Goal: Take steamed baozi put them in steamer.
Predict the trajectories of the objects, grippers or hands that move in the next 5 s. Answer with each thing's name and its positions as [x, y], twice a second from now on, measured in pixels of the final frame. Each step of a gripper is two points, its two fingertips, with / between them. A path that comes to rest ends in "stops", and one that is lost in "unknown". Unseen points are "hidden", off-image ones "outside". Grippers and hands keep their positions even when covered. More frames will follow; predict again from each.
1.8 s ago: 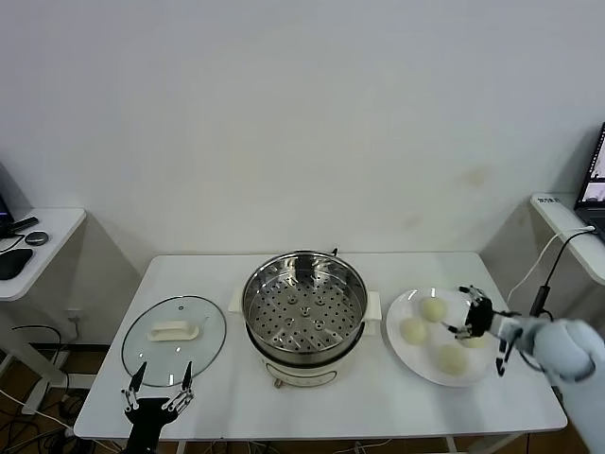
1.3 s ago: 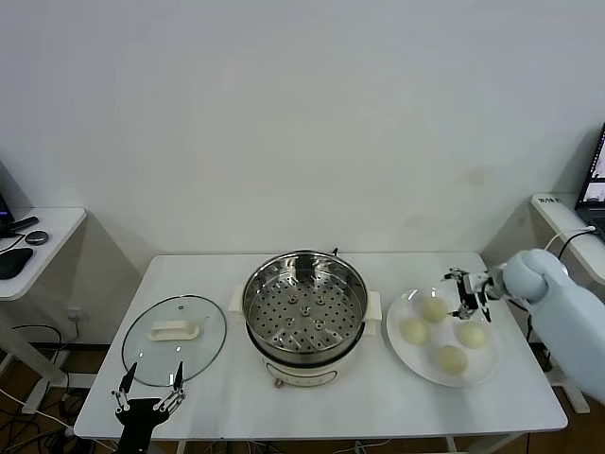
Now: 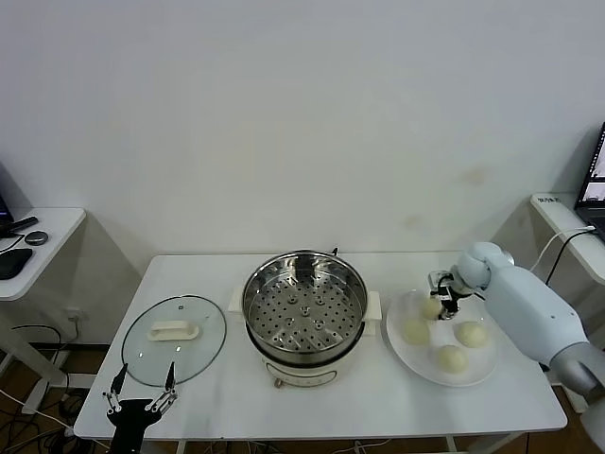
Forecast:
white steamed baozi: [432, 308] [431, 288] [381, 230] [303, 260] [304, 268] [304, 276] [304, 282] stops
left gripper: [127, 363]/[173, 361] [129, 358]/[175, 358] [126, 349]/[173, 349] [110, 348]/[160, 345] [106, 350]/[157, 347] [102, 351]/[154, 349] [99, 353]/[152, 350] [104, 345]/[155, 343] [111, 338]/[158, 338] [106, 340]/[155, 339] [102, 341]/[152, 341]
right gripper: [438, 318]/[430, 294] [435, 297]/[429, 277] [385, 238]/[379, 218] [316, 268]/[299, 247] [318, 273]/[294, 256] [320, 278]/[290, 266] [322, 278]/[285, 269] [368, 271]/[337, 237] [433, 308]/[414, 270] [429, 319]/[412, 286] [425, 330]/[411, 301]

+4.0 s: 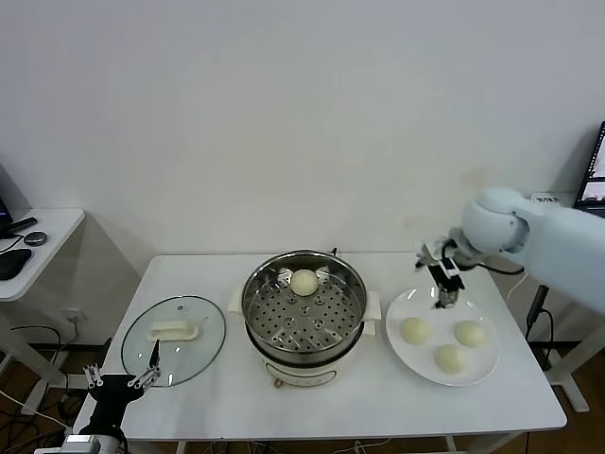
white steamed baozi: [414, 330] [414, 330] [413, 330] [413, 330] [417, 310] [393, 294] [327, 282] [285, 291] [272, 304] stops
left gripper: [111, 338]/[158, 338] [106, 340]/[155, 339] [102, 341]/[152, 341] [98, 343]/[148, 342] [101, 338]/[150, 338] [101, 333]/[150, 333] [97, 330]/[146, 329] [93, 328]/[142, 327] [91, 327]/[140, 326] [92, 327]/[141, 327] [95, 327]/[145, 328]
right gripper: [433, 308]/[414, 270] [429, 319]/[412, 286] [425, 330]/[411, 301] [422, 341]/[409, 317] [423, 320]/[413, 297] [398, 302]/[390, 281] [335, 290]/[325, 269] [292, 299]/[280, 278] [279, 314]/[264, 290] [327, 312]/[310, 281] [398, 308]/[380, 272]

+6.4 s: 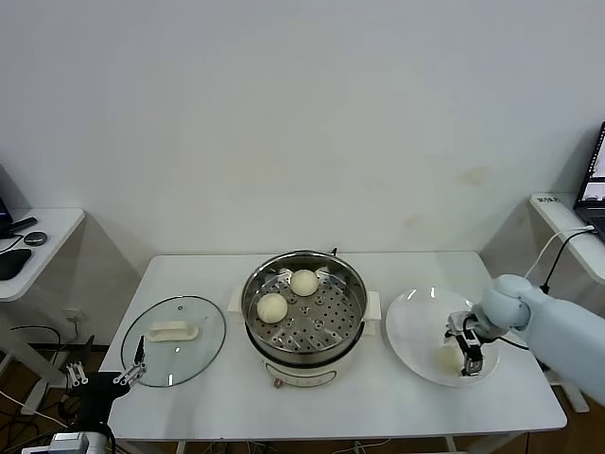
white steamed baozi: [451, 358] [450, 345] [423, 303] [370, 276] [337, 304] [303, 332] stops
left gripper: [94, 335]/[143, 335] [94, 333]/[143, 333] [93, 330]/[142, 330] [90, 328]/[141, 328] [87, 329]/[138, 328] [84, 331]/[135, 329] [88, 328]/[137, 327] [94, 323]/[143, 323] [95, 325]/[144, 326] stops
right gripper: [459, 376]/[443, 340] [452, 356]/[445, 333] [427, 311]/[419, 290] [378, 282]/[365, 263] [350, 307]/[326, 294] [321, 332]/[287, 324] [347, 313]/[306, 296] [399, 283]/[371, 248] [442, 313]/[421, 277] [486, 342]/[472, 306] [476, 346]/[465, 313]

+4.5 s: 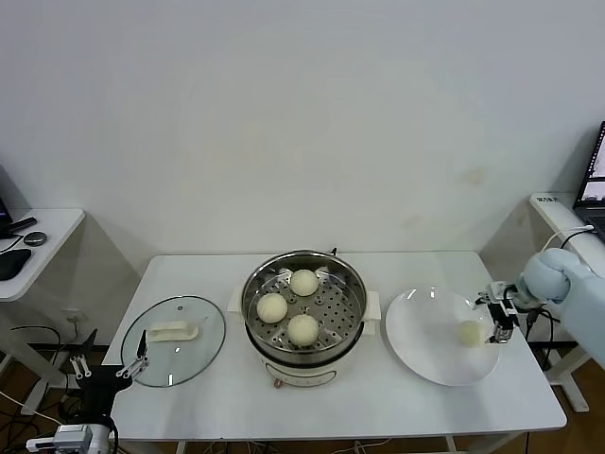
white steamed baozi: [471, 334] [471, 334] [469, 329] [421, 316] [374, 303] [326, 290] [331, 300] stops
left gripper: [96, 328]/[145, 329] [96, 329]/[145, 330] [95, 327]/[144, 327] [94, 325]/[143, 325] [93, 323]/[142, 322] [92, 321]/[141, 320] [92, 321]/[141, 320] [90, 320]/[139, 318] [92, 320]/[140, 317] [102, 325]/[149, 323] [98, 332]/[147, 335]
right gripper: [486, 342]/[472, 306] [476, 346]/[465, 313] [472, 339]/[466, 318] [426, 325]/[419, 304] [380, 311]/[372, 289] [335, 297]/[325, 275] [338, 308]/[327, 286] [341, 309]/[326, 278] [343, 291]/[336, 253] [343, 274]/[360, 226] [413, 312]/[454, 297]

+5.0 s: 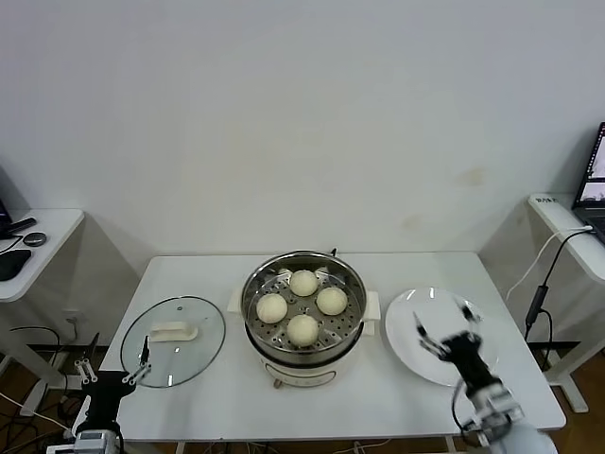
glass lid with white handle: [174, 340] [174, 340] [174, 340] [174, 340] [173, 339] [173, 335] [178, 316] [183, 298] [200, 283] [259, 283] [290, 291]
left gripper: [98, 332]/[147, 335] [121, 324]/[155, 334] [144, 317]/[163, 333] [166, 309]/[171, 332] [167, 307]/[168, 328] [168, 301]/[167, 320] [169, 281]/[169, 299] [170, 261]/[172, 279] [185, 245]/[188, 262] [252, 246]/[253, 262] [285, 254]/[284, 271]
right gripper: [413, 312]/[454, 297] [423, 328]/[465, 316] [434, 343]/[476, 335] [444, 358]/[488, 355] [440, 361]/[483, 356] [434, 364]/[477, 357] [422, 365]/[463, 357] [409, 367]/[449, 357] [397, 368]/[437, 357] [391, 367]/[429, 359] [388, 368]/[426, 360]

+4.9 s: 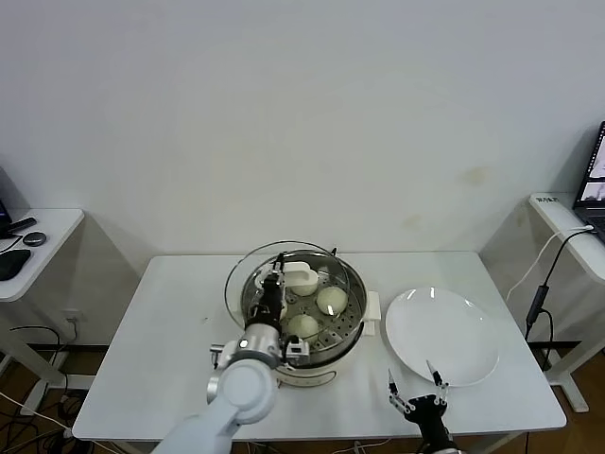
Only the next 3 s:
glass lid with white handle: [287, 289] [301, 298] [303, 300] stops
left gripper: [282, 253]/[281, 270] [298, 259]/[296, 277] [300, 261]/[298, 280] [281, 279]/[286, 295] [233, 320]/[253, 329] [184, 362]/[220, 363] [155, 387]/[200, 384]
right gripper: [389, 368]/[426, 359] [388, 369]/[425, 360] [386, 371]/[424, 362] [386, 373]/[424, 364] [389, 377]/[427, 368] [392, 381]/[429, 371] [394, 383]/[431, 373]

